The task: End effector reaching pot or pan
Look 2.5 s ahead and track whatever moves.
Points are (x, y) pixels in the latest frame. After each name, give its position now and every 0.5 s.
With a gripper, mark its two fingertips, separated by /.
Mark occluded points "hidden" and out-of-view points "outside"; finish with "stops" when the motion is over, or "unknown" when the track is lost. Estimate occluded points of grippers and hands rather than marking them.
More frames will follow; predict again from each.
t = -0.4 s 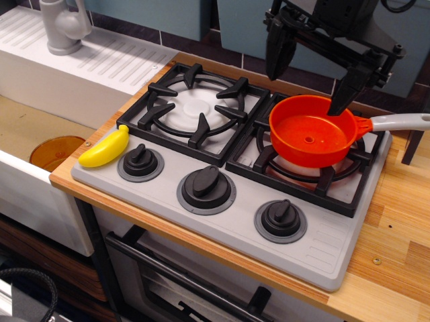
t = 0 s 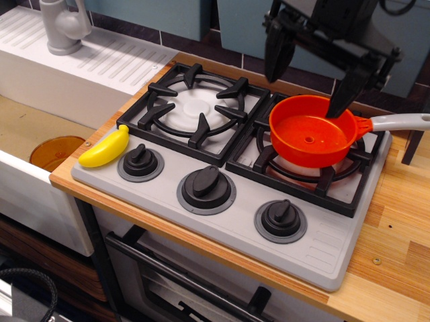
black robot gripper: (271, 81)/(330, 117) (275, 66)/(320, 98) (268, 64)/(309, 96) (262, 90)/(304, 121) (264, 104)/(307, 133) (264, 104)/(307, 133)

